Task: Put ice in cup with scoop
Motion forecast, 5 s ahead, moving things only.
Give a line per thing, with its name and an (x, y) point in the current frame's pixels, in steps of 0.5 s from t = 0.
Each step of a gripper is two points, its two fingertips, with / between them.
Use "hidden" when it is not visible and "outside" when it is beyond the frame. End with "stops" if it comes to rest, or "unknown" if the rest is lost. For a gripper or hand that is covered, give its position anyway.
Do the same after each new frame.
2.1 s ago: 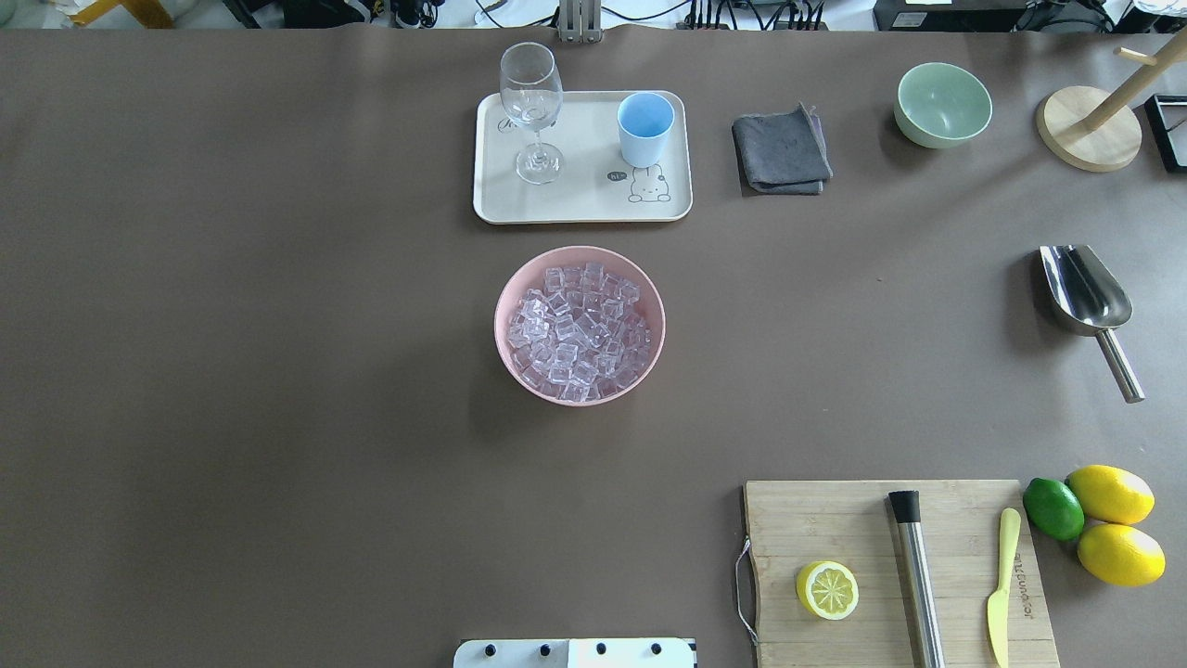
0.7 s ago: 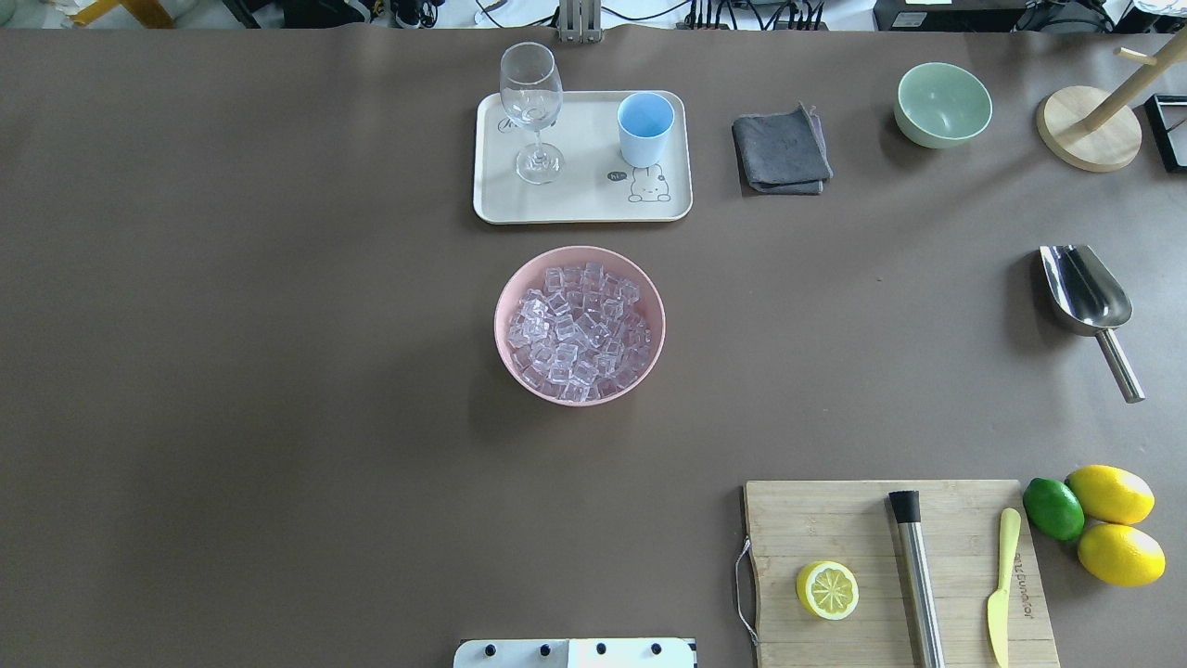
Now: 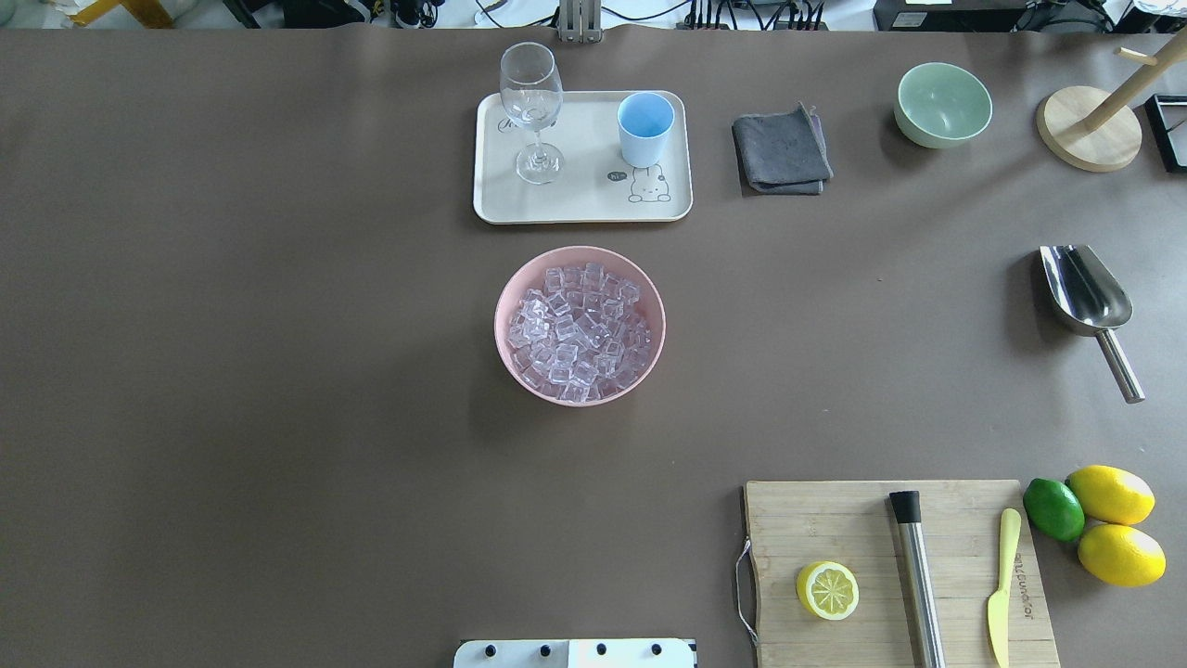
metal scoop: (1092, 308) (1092, 308) (1092, 308) (1092, 308) (1092, 308) (1087, 306) (1074, 283) (1052, 240) (990, 205) (926, 209) (859, 245)
robot's left gripper: outside outside outside outside (5, 224)/(63, 254) (117, 241)/(164, 279) (226, 278)/(254, 329) (332, 332)/(342, 393) (399, 374)/(402, 441) (441, 367)/(444, 435) (467, 369)/(470, 436)
robot's right gripper: outside (1129, 305)/outside (1102, 337)/(1167, 323) (1105, 364)/(1169, 349) (1097, 383)/(1158, 368) (1106, 386)/(1127, 381) (1101, 376)/(1115, 373) (1084, 328)/(1099, 323) (1056, 284)/(1066, 271) (1050, 265)/(1053, 245) (997, 249)/(993, 228)

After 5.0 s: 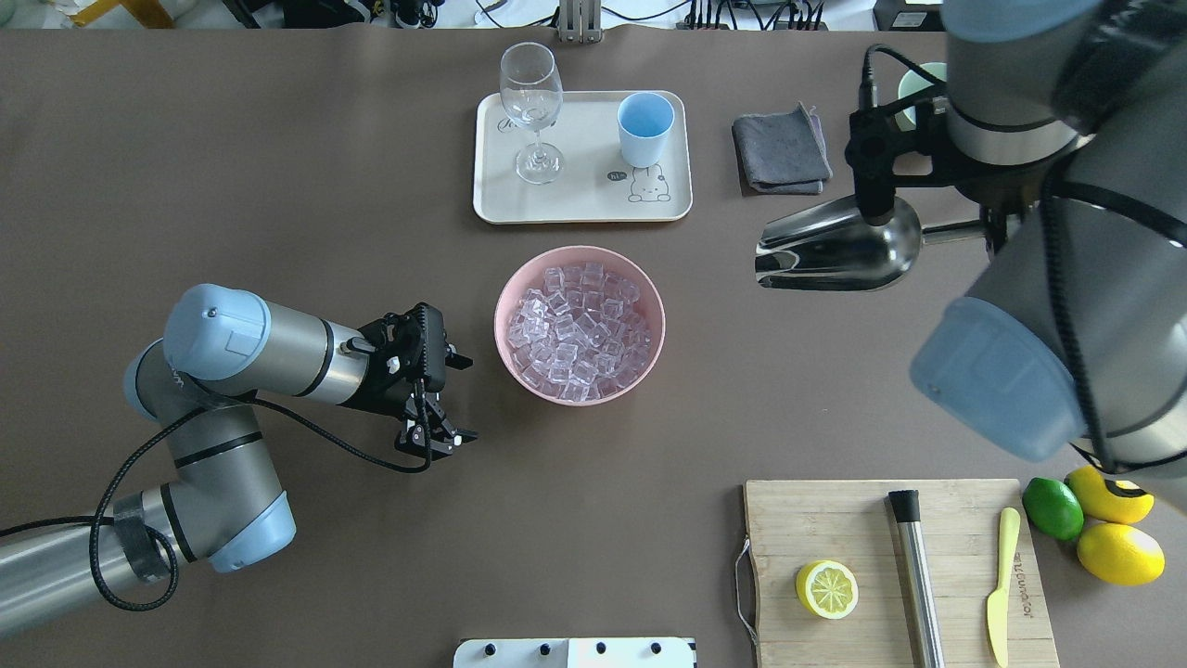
metal scoop: (861, 245) (797, 259) (718, 312) (698, 316) (694, 305) (686, 296) (667, 297) (642, 306) (631, 308) (632, 306) (645, 304)
pink bowl of ice: (579, 325) (579, 325) (579, 325) (579, 325) (579, 325) (579, 325) (579, 325) (579, 325) (582, 323) (592, 320) (605, 319)
robot's left gripper: (467, 369)/(469, 436) (481, 362)/(485, 428) (482, 355)/(488, 420) (481, 355)/(487, 420) (479, 357)/(485, 422) (477, 357)/(483, 423) (477, 358)/(483, 424) (476, 360)/(482, 425) (475, 362)/(481, 426) stops
robot's right gripper: (1000, 250)/(997, 230) (887, 230)/(880, 212) (804, 282)/(797, 265) (784, 287)/(778, 270) (787, 273)/(781, 256) (783, 262)/(779, 245) (759, 273)/(756, 256) (737, 295)/(737, 277) (720, 311)/(721, 294) (723, 323)/(725, 306) (752, 337)/(755, 320)

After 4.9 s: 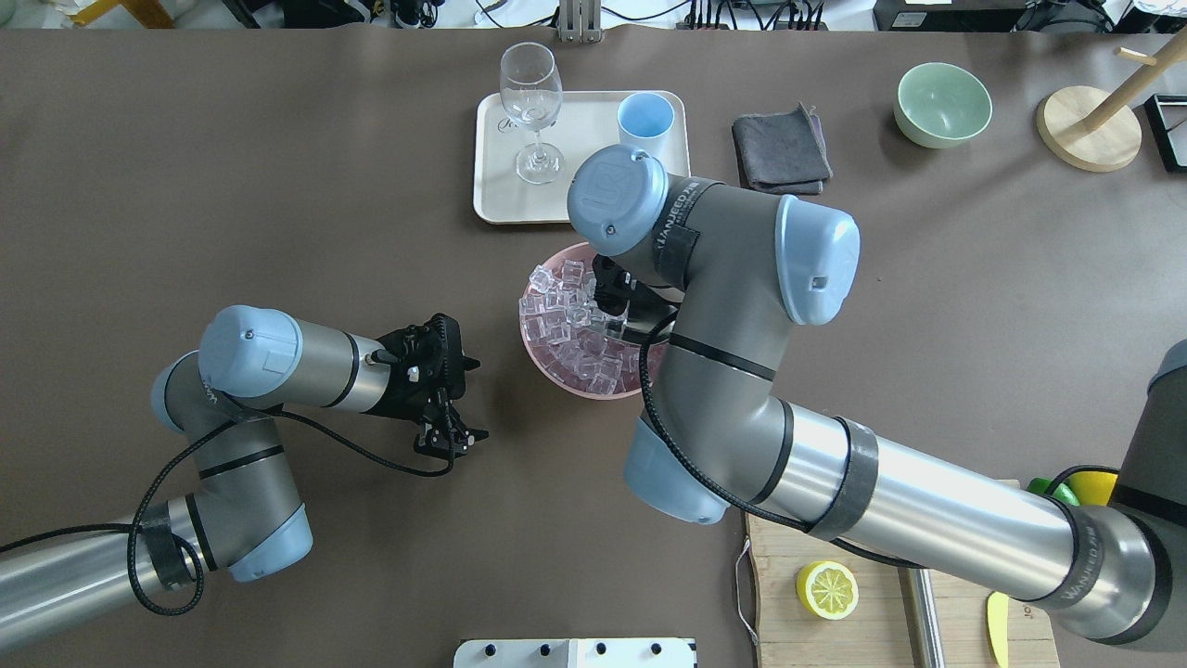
metal scoop: (642, 304) (652, 303) (670, 266) (688, 227) (720, 198) (752, 176) (750, 151) (745, 132) (739, 126) (734, 120) (734, 109)
small batch of clear ice cubes: (586, 301) (605, 290) (644, 266) (683, 240) (721, 214) (750, 189) (751, 167) hidden hidden hidden (679, 119)
robot's left gripper: (476, 370)/(482, 434) (475, 372)/(482, 436) (475, 373)/(481, 437) (474, 372)/(481, 436) (472, 370)/(479, 434) (471, 369)/(478, 433) (469, 368)/(479, 431) (467, 367)/(478, 430) (457, 357)/(469, 419) (405, 317)/(420, 375) (305, 267)/(331, 321)
robot's right gripper: (745, 332)/(748, 315) (756, 343)/(760, 327) (754, 347)/(760, 331) (756, 316)/(764, 301) (785, 277)/(795, 264) (808, 261)/(819, 251) (807, 223)/(819, 212) (814, 185)/(826, 174) (817, 160)/(827, 149) (818, 152)/(828, 141) (810, 142)/(819, 131)

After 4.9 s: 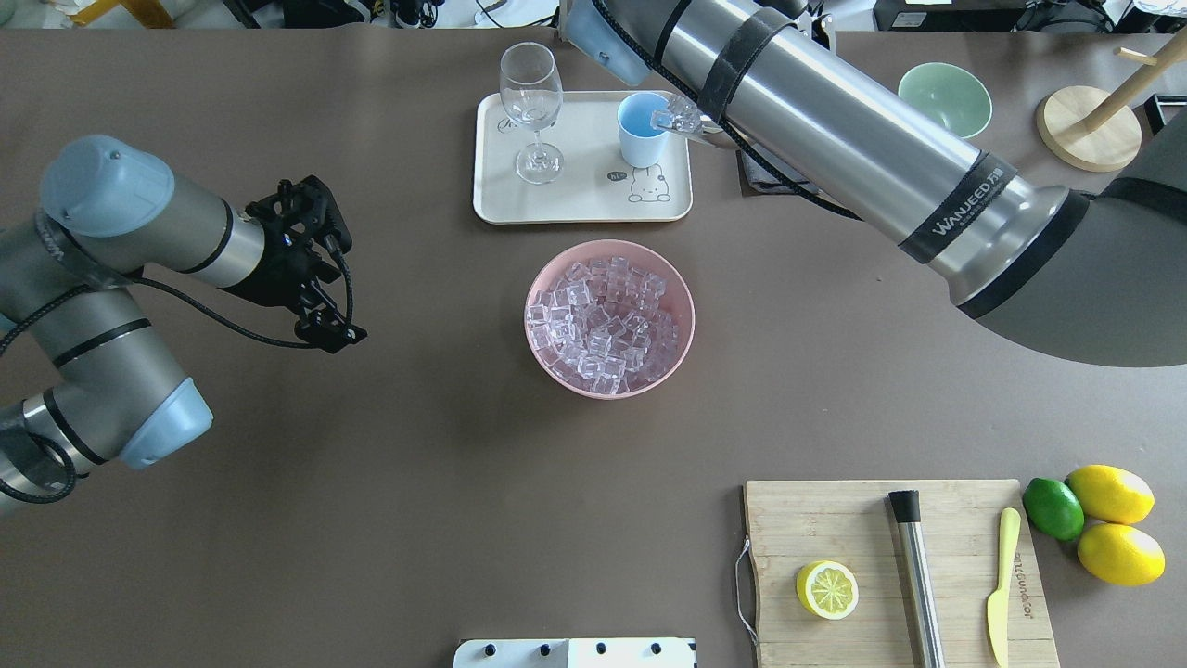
metal scoop: (731, 115) (740, 95) (750, 74) (851, 48) (1004, 109) (1085, 187) (1106, 227) (1114, 254) (1116, 276) (1115, 286) (1112, 293)
robot's left gripper: (340, 282)/(362, 338) (210, 236)/(248, 284) (19, 207)/(78, 243) outside outside outside outside outside outside stops
robot's right gripper: (814, 146)/(823, 135) (808, 137)/(817, 125) (833, 108)/(843, 97) (937, 102)/(950, 91) (1064, 197)/(1080, 190) (1102, 283)/(1120, 281) (1117, 323)/(1133, 323) (1118, 337)/(1133, 338) (1120, 353)/(1136, 353) (1119, 363)/(1135, 364) (1115, 368)/(1134, 370)

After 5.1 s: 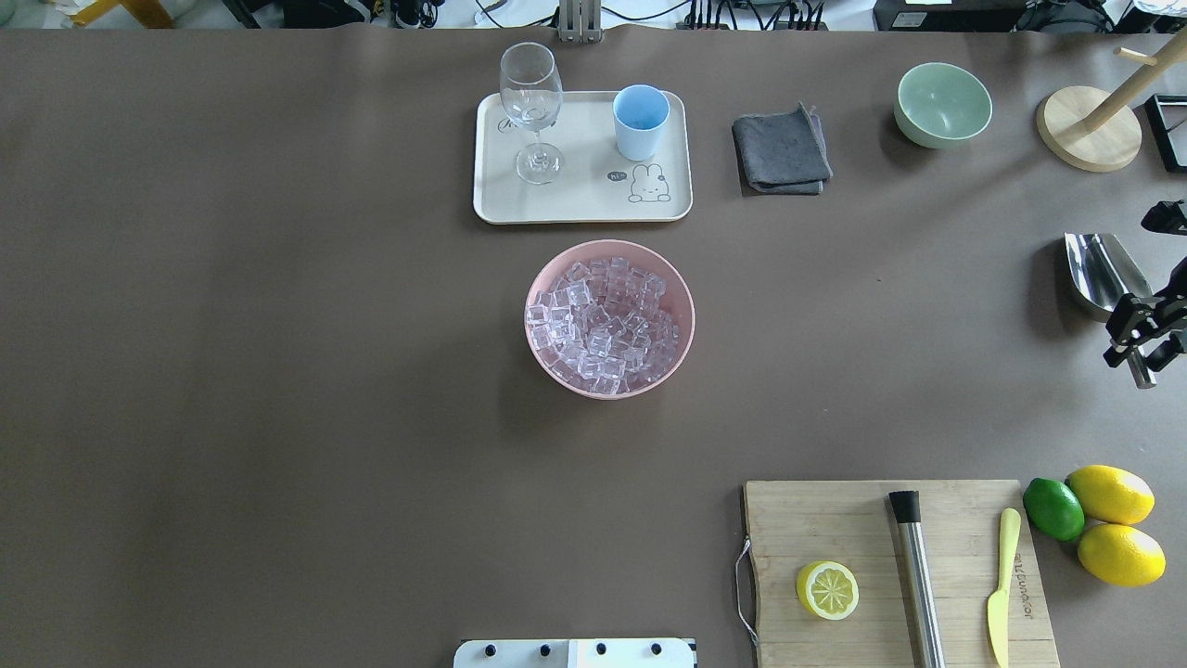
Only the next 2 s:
robot's right gripper: (1109, 366)/(1140, 369) (1097, 331)/(1161, 336) outside outside outside

